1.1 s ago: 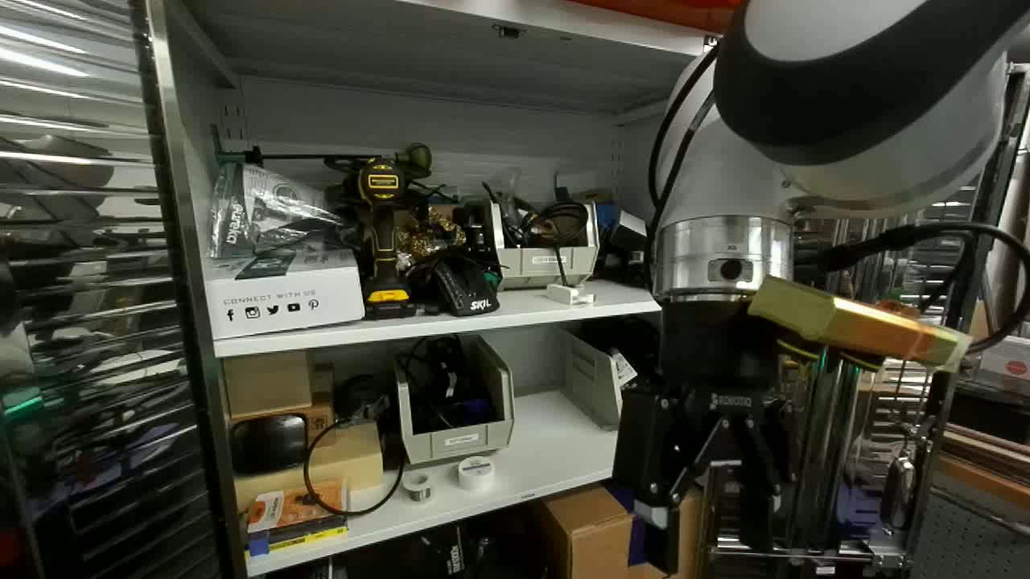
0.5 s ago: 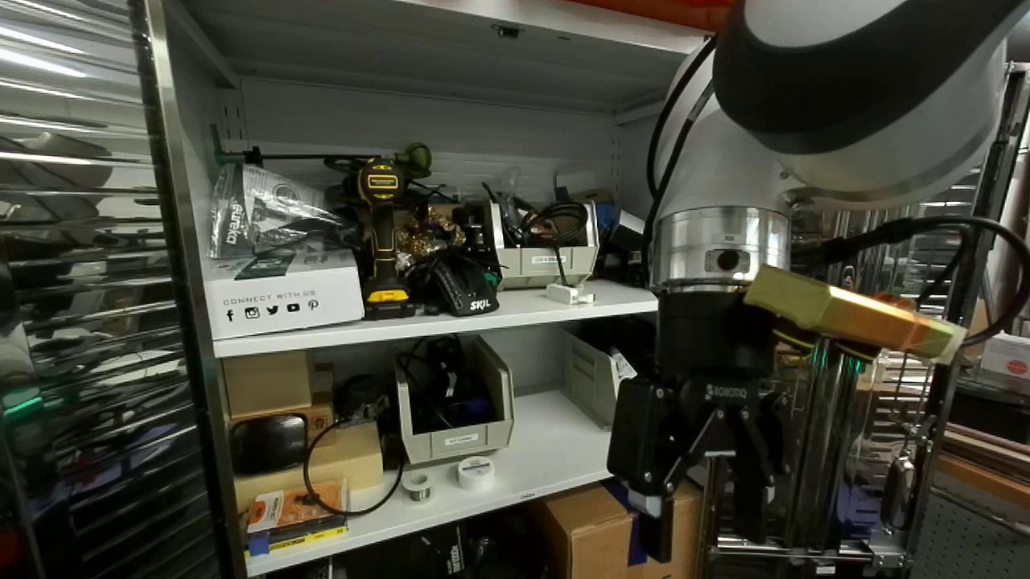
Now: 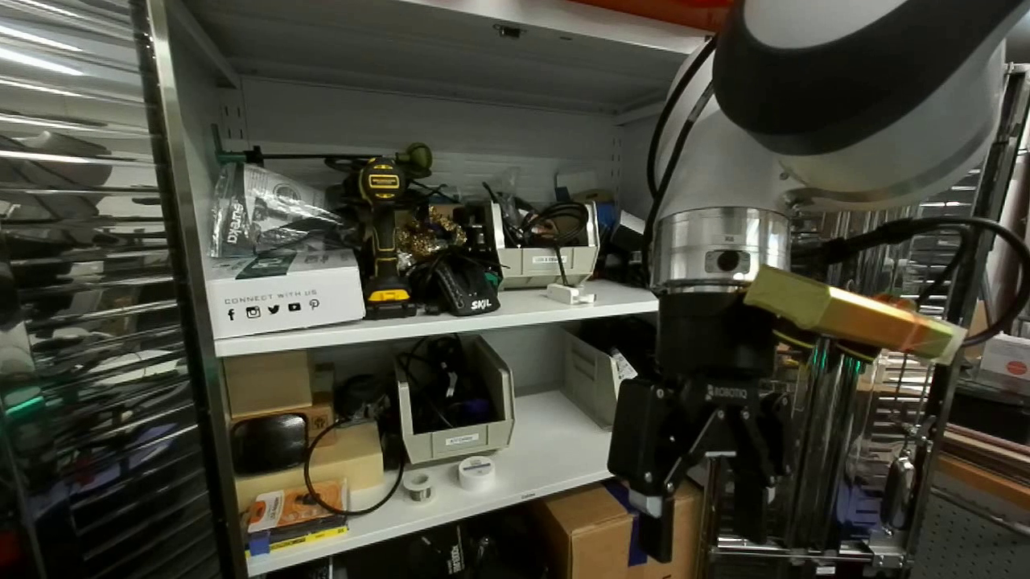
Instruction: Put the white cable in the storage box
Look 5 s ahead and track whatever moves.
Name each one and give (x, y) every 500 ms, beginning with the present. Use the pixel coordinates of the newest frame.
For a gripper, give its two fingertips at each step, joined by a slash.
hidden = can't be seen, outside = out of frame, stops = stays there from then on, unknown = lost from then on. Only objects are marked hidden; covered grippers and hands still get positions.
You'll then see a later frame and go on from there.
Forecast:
white cable with charger plug: (568, 294) (568, 294) (568, 294) (568, 294) (568, 294) (568, 294) (568, 294) (568, 294) (568, 294) (556, 298) (547, 299)
gripper: (742, 537)/(656, 554) (729, 488)/(651, 499) (674, 388)/(610, 391) (621, 329)/(568, 336) (624, 283)/(575, 291) (602, 292)/(556, 299) (589, 276)/(544, 282) (583, 288)/(539, 295) (571, 299)/(541, 304) (555, 305)/(546, 306) (543, 306)/(533, 307)

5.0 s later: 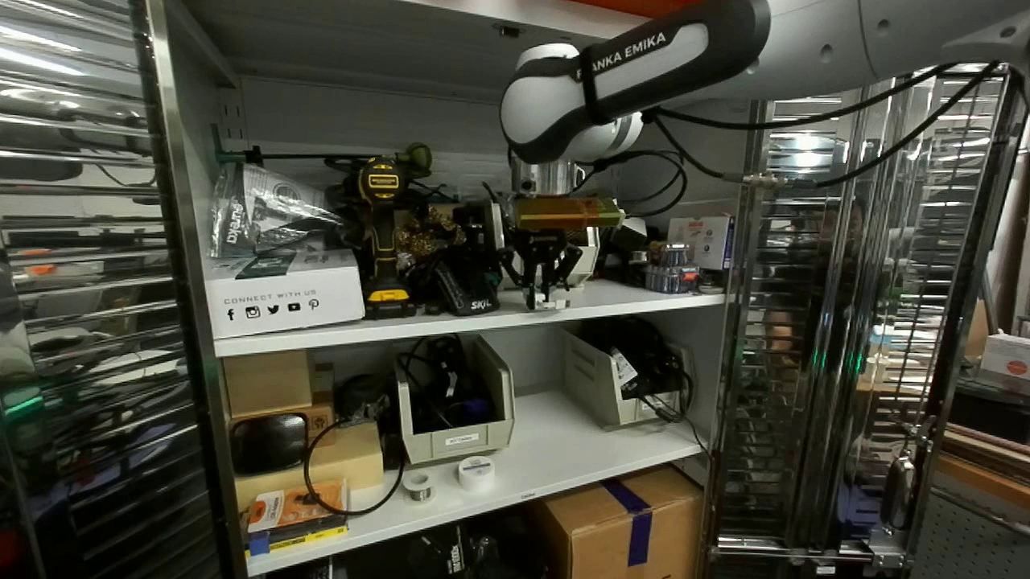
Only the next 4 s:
white cable with charger plug: (547, 299) (569, 262) (591, 226) (602, 197) (576, 198) hidden hidden hidden hidden
gripper: (543, 306)/(533, 307) (566, 285)/(556, 284) (603, 220)/(593, 218) (587, 199)/(578, 196) (563, 189)/(555, 184) (540, 207)/(533, 201) (534, 212)/(510, 196) (527, 227)/(486, 206) (572, 264)/(515, 256)

